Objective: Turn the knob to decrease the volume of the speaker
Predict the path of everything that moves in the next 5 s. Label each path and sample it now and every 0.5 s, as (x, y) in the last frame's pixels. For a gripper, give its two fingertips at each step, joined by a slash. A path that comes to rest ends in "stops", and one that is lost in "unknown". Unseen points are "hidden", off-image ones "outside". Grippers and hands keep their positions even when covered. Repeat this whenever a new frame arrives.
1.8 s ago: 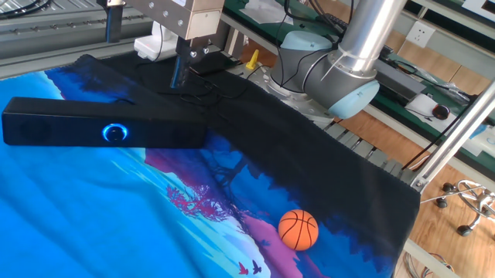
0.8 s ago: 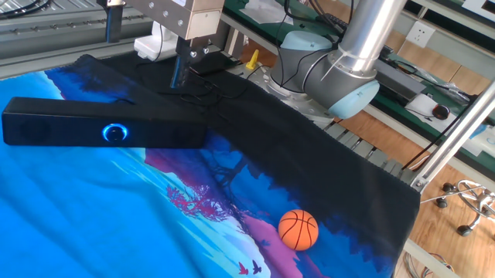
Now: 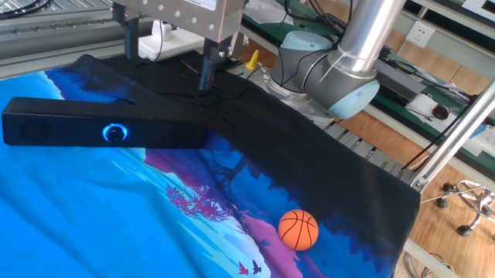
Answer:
robot gripper: (131, 58)/(204, 90) (142, 62)/(203, 87) (151, 71)/(188, 86) (159, 82)/(173, 88) (157, 89)/(166, 92) (160, 94)/(166, 97) (162, 94)/(168, 97) (159, 85)/(165, 87) (153, 84)/(159, 87) (113, 99)/(121, 102) (83, 120)/(99, 124)

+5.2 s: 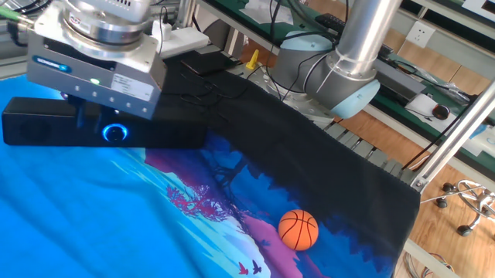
robot gripper: (79, 128)/(100, 133) (83, 134)/(133, 143) (84, 132)/(160, 148) (104, 136)/(184, 148) (118, 136)/(181, 146) (112, 130)/(175, 141) (107, 133)/(172, 139) (86, 137)/(149, 140) (95, 132)/(157, 136) (103, 128)/(164, 131) (110, 134)/(170, 135)

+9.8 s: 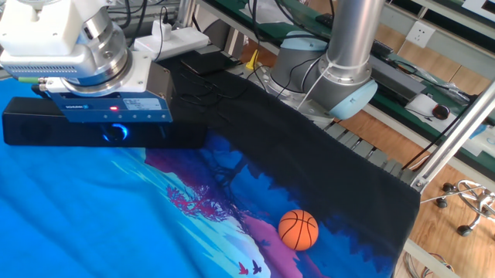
robot gripper: (106, 137)/(164, 138) (104, 140)/(162, 141) (104, 144)/(162, 145) (103, 146)/(161, 147) (102, 143)/(160, 145) (101, 135)/(159, 137) (108, 132)/(159, 135) (115, 130)/(159, 133) (114, 131)/(157, 134) (111, 134)/(154, 138) (109, 136)/(152, 141)

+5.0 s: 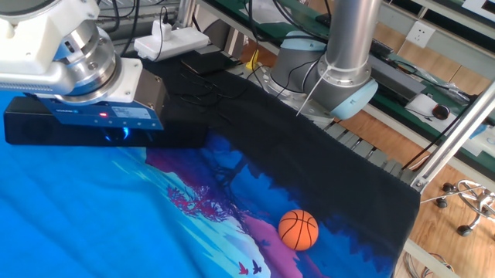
robot gripper: (109, 136)/(152, 141) (108, 138)/(151, 144) (107, 142)/(149, 147) (104, 144)/(146, 150) (101, 145)/(142, 152) (99, 141)/(140, 151) (99, 137)/(139, 151) (103, 136)/(140, 151) (107, 135)/(142, 152) (109, 136)/(142, 154) (108, 140)/(142, 158)

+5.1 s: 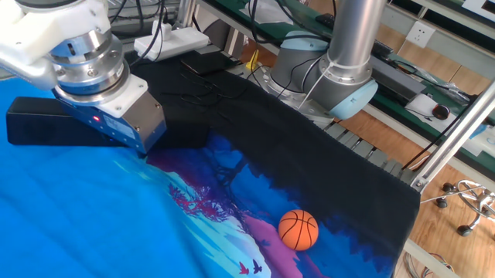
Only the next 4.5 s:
robot gripper: (108, 140)/(142, 158) (106, 144)/(141, 163) (108, 148)/(145, 165) (115, 148)/(151, 166) (112, 141)/(146, 159) (110, 134)/(141, 153) (108, 128)/(138, 148) (111, 131)/(142, 149) (112, 134)/(142, 154) (111, 141)/(142, 161)

